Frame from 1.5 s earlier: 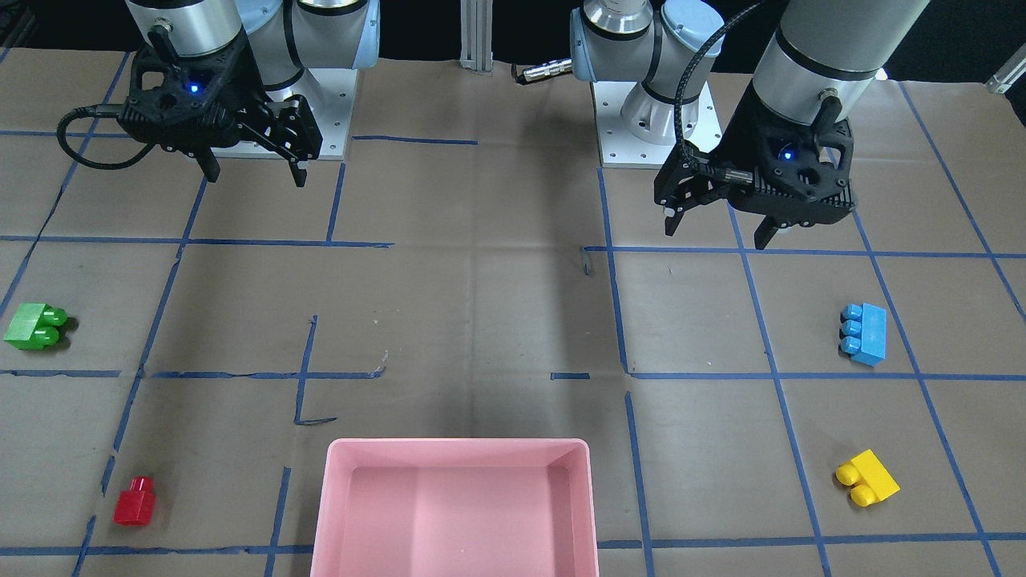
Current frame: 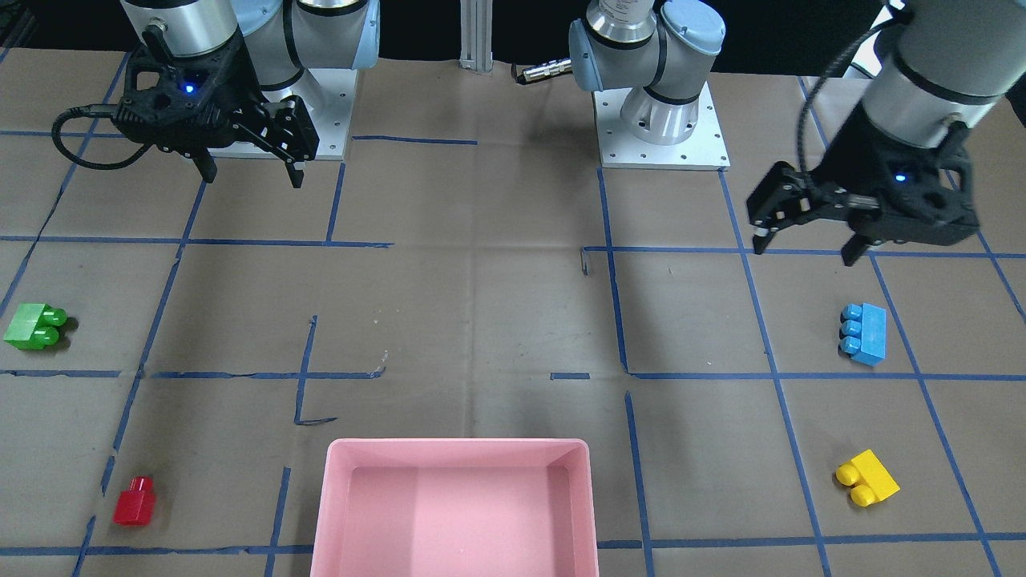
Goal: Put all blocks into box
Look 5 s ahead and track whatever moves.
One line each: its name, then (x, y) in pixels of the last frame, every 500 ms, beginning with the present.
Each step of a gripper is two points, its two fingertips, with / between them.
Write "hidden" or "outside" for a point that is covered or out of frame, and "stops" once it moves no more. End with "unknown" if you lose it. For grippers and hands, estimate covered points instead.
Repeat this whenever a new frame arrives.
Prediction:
robot's left gripper: (836, 261)/(756, 250) (950, 273)/(872, 261) (996, 272)/(926, 256) (969, 280)/(907, 263) (925, 316)/(868, 301) (905, 352)/(851, 336) (890, 364)/(838, 346) (882, 359)/(831, 339) (874, 349)/(825, 331) (875, 349)/(827, 331) (869, 346)/(835, 334)
robot's right gripper: (298, 186)/(218, 180) (243, 195)/(162, 189) (117, 207)/(36, 201) (78, 235)/(5, 224) (62, 278)/outside (33, 314)/outside (44, 323)/outside (50, 320)/outside (60, 324)/outside stops

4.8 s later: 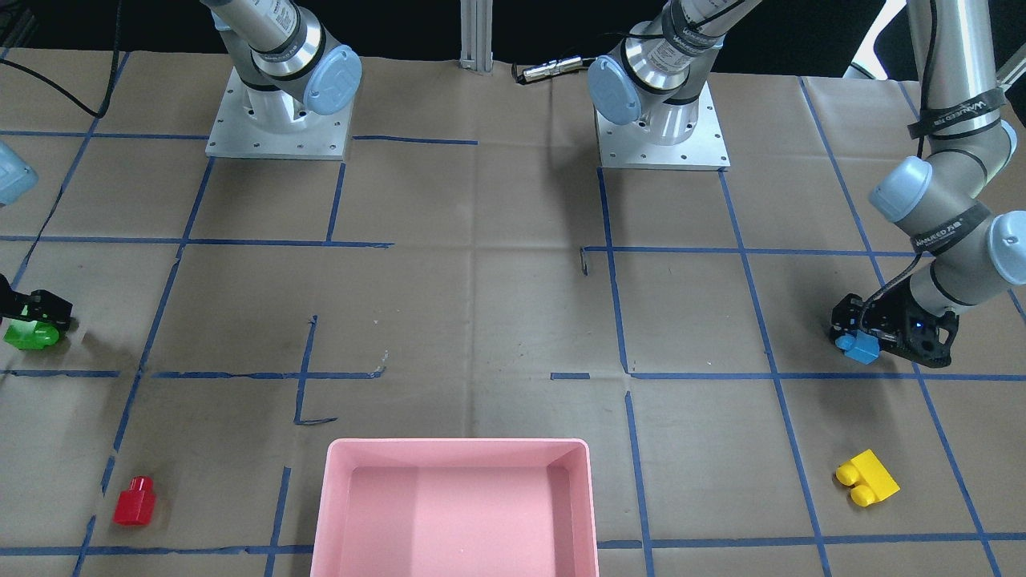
green block: (35, 325) (34, 326) (33, 327) (32, 328) (25, 325) (14, 322) (5, 325) (36, 348) (129, 356) (225, 371) (340, 436)
blue block: (862, 337) (893, 342) (923, 348) (954, 354) (879, 385) (766, 433) (634, 485) (536, 514) (531, 539) (527, 561) (527, 561)
robot's left gripper: (869, 348)/(831, 334) (875, 344)/(841, 332) (912, 348)/(874, 336) (961, 364)/(916, 351) (894, 404)/(846, 399) (798, 451)/(749, 452) (653, 500)/(602, 509) (561, 529)/(511, 541) (560, 539)/(505, 553) (608, 523)/(530, 543) (793, 497)/(714, 509)
robot's right gripper: (63, 323)/(0, 322) (66, 323)/(4, 322) (65, 324)/(8, 323) (57, 325)/(15, 324) (51, 322)/(9, 321) (38, 316)/outside (23, 318)/outside (64, 344)/(16, 351) (148, 356)/(100, 363) (264, 356)/(219, 359) (394, 391)/(350, 392)

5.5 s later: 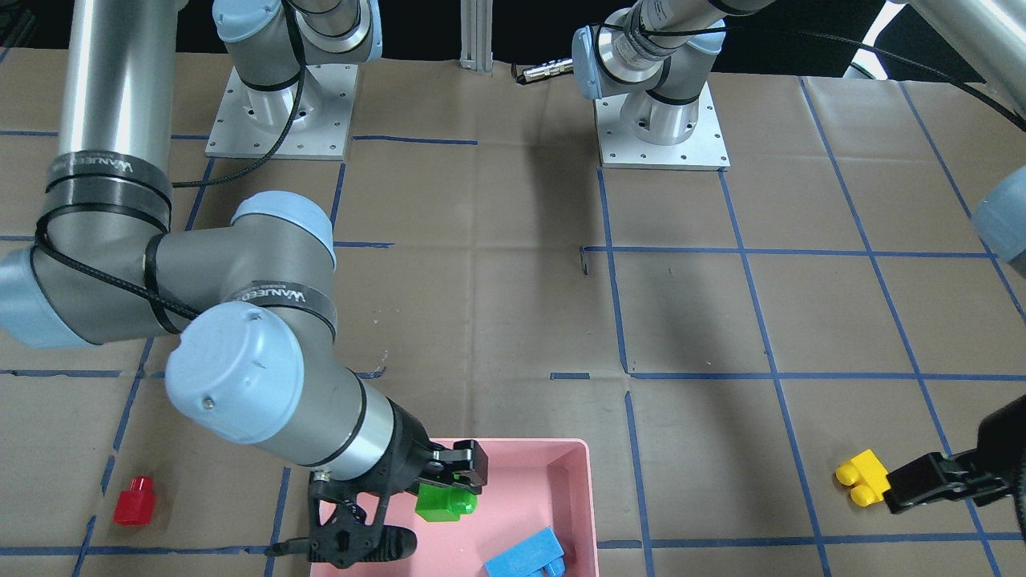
yellow block: (866, 478) (866, 478) (866, 478) (866, 478) (866, 478) (866, 477) (866, 476) (869, 478) (876, 482) (884, 486) (768, 508)
red block: (135, 502) (135, 502) (135, 502) (135, 502) (135, 502) (135, 502) (135, 502) (135, 502) (135, 502) (135, 502) (115, 489)
robot's left gripper: (963, 498)/(886, 505) outside/(960, 500) (972, 455)/(931, 498) (923, 453)/(890, 498) (883, 458)/(852, 499) (879, 468)/(849, 508) (870, 465)/(844, 500) (870, 469)/(851, 495) (890, 468)/(871, 496) (910, 476)/(879, 501) (744, 497)/(697, 507)
robot's right gripper: (472, 479)/(424, 481) (512, 512)/(454, 516) (498, 512)/(422, 521) (356, 457)/(271, 468) (188, 415)/(110, 424) (115, 469)/(39, 473) (146, 474)/(81, 476) (163, 491)/(103, 493) (164, 499)/(105, 500) (165, 500)/(112, 501) (141, 504)/(114, 505)

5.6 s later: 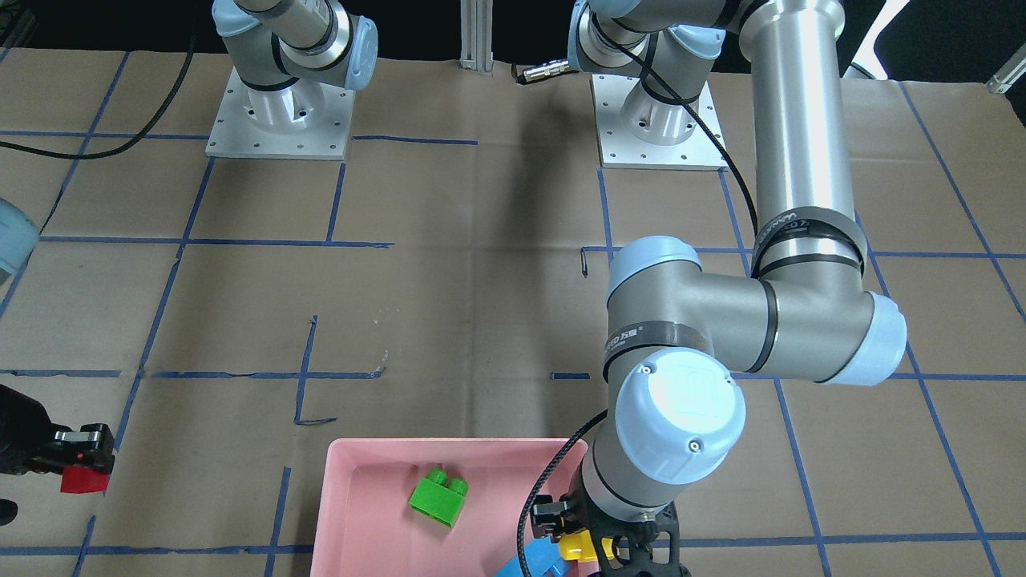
yellow block: (587, 540) (566, 537) (551, 530) (548, 513) (546, 496) stops
red block: (85, 470) (118, 448) (174, 441) (284, 470) (394, 499) (451, 517) (469, 527) (488, 537) stops
robot's left gripper: (608, 526)/(559, 531) (592, 543)/(534, 553) (603, 527)/(524, 542) (695, 500)/(614, 520) (796, 442)/(708, 453) (747, 313)/(665, 309) (735, 255)/(656, 248) (746, 251)/(666, 247) (745, 253)/(665, 243) (734, 255)/(655, 242) (738, 256)/(658, 244)
robot's right gripper: (109, 467)/(79, 470) (118, 423)/(88, 427) (188, 428)/(159, 431) (304, 428)/(276, 428) (437, 481)/(410, 477) (467, 522)/(425, 516) (437, 492)/(364, 485) (323, 382)/(243, 385) (272, 238)/(185, 250) (305, 175)/(227, 188) (314, 169)/(239, 182)

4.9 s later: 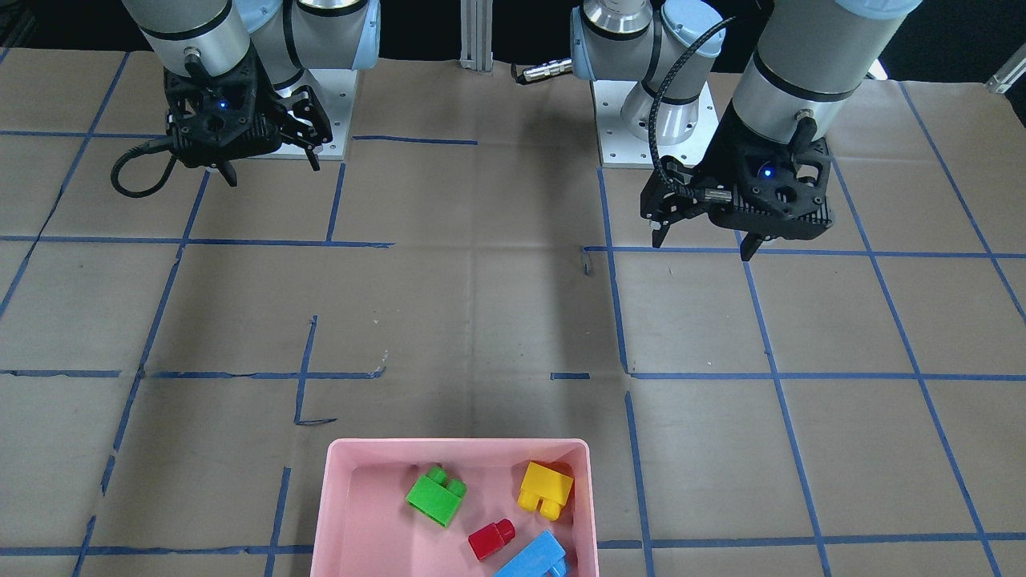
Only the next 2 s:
robot's right gripper: (314, 168)/(239, 181) (314, 178)/(240, 187) (312, 185)/(238, 187) (313, 188)/(239, 188) (315, 196)/(242, 197)

